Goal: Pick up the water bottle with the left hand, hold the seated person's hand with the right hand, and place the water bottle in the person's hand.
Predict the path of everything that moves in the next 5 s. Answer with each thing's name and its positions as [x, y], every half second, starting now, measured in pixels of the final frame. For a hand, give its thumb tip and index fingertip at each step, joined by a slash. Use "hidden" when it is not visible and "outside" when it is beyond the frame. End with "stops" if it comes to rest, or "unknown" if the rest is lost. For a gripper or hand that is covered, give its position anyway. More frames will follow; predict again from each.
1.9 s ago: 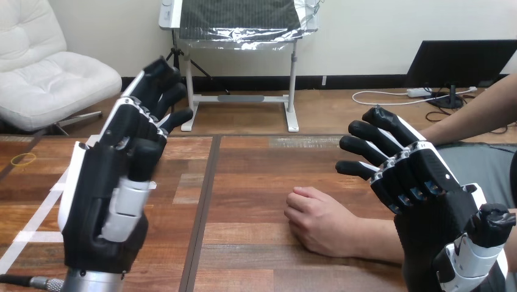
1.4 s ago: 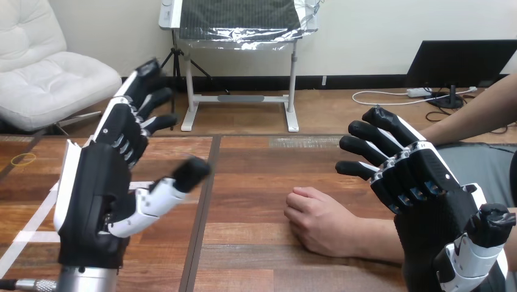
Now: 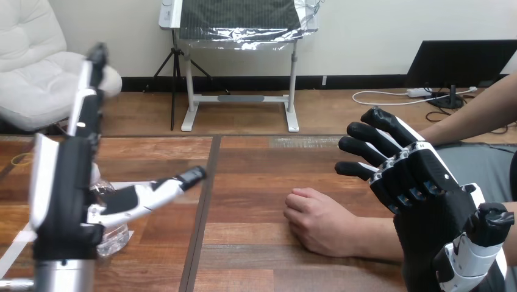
left robot hand: [202, 172]/[101, 46] [166, 158]/[53, 44] [132, 143]/[21, 51] [112, 135]/[6, 56] [116, 144]/[7, 70] [119, 151]/[11, 81] [123, 156]/[19, 89] [126, 161]/[27, 96] [129, 167]/[37, 110] [129, 167]/[41, 116] [110, 154]/[34, 113]

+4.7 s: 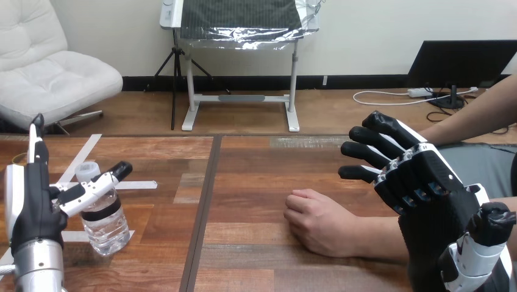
left robot hand: [128, 165]/[40, 115] [98, 147]/[30, 111] [67, 128]/[19, 106] [50, 117]/[16, 109] [53, 116]/[27, 123] [56, 115]/[37, 138] [62, 115]/[53, 123] [65, 111]/[43, 101] [65, 106]/[33, 88] [65, 104]/[30, 82] [66, 102]/[27, 80]

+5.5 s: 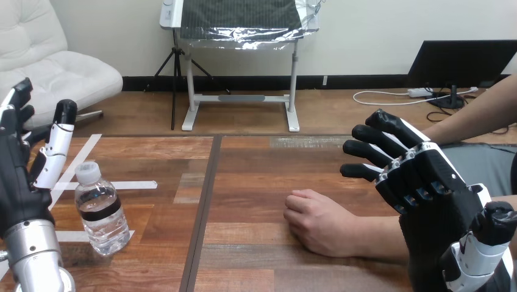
left robot hand: [68, 102]/[28, 80] [77, 110]/[27, 89] [92, 121]/[22, 94] [96, 121]/[23, 94] [90, 110]/[17, 81] [80, 94]/[6, 62] [103, 107]/[16, 68] [125, 131]/[30, 83] [131, 163]/[36, 103] [131, 172]/[39, 113] [131, 181]/[42, 126]

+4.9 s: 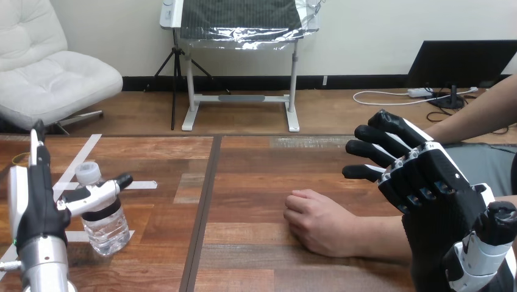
clear plastic water bottle: [101, 211] [101, 211] [101, 211] [101, 209] [102, 206] [103, 203] [103, 201] [104, 199] [103, 198] stops
left robot hand: [130, 177]/[40, 121] [133, 197]/[50, 145] [138, 210]/[60, 164] [141, 211]/[65, 169] [145, 206]/[70, 167] [147, 202]/[72, 168] [148, 196]/[74, 167] [148, 189]/[78, 165] [145, 184]/[80, 166] [139, 182]/[84, 174] [133, 175]/[94, 173]

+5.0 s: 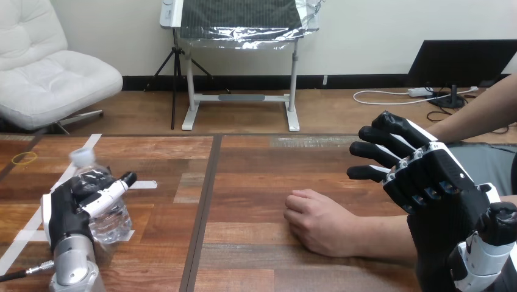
clear plastic water bottle: [99, 198] [99, 201] [97, 198] [95, 188] [98, 181] [107, 187] [119, 197] [129, 189] [134, 171] [135, 145] [135, 123]
left robot hand: [133, 175]/[94, 173] [131, 174]/[97, 173] [129, 171]/[97, 168] [127, 160]/[100, 157] [132, 154]/[108, 152] [142, 159]/[118, 157] [155, 170]/[131, 167] [166, 165]/[142, 158] [175, 151]/[150, 140] [182, 128]/[155, 115] [186, 108]/[159, 93]
right robot hand: [505, 210]/[374, 121] [505, 210]/[374, 121] [502, 208]/[372, 120] [479, 204]/[365, 125] [430, 200]/[350, 136] [391, 202]/[340, 145] [370, 202]/[340, 143] [357, 207]/[341, 139] [354, 208]/[347, 133] [363, 203]/[357, 125] [369, 204]/[361, 123]

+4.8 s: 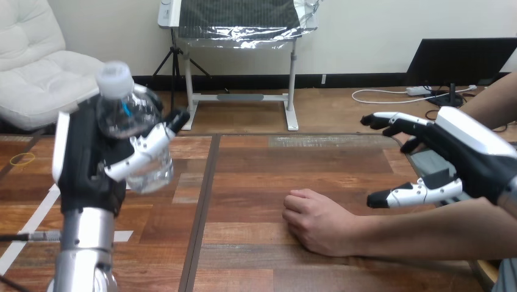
clear plastic water bottle: [136, 129] [135, 114] [134, 115] [136, 117] [137, 118] [135, 115] [133, 113] [133, 112] [130, 110] stops
left robot hand: [185, 114]/[158, 99] [188, 98]/[160, 84] [186, 98]/[159, 85] [187, 100]/[161, 88] [187, 100]/[161, 88] [184, 95]/[160, 85] [182, 92]/[158, 82] [182, 90]/[158, 82] [178, 87]/[155, 80] stops
right robot hand: [368, 201]/[362, 120] [369, 209]/[359, 127] [368, 238]/[354, 167] [372, 247]/[357, 178] [375, 252]/[359, 185] [376, 254]/[359, 188] [377, 256]/[360, 191] [378, 256]/[362, 195] [378, 261]/[361, 203] [377, 266]/[360, 207] [373, 265]/[360, 207]

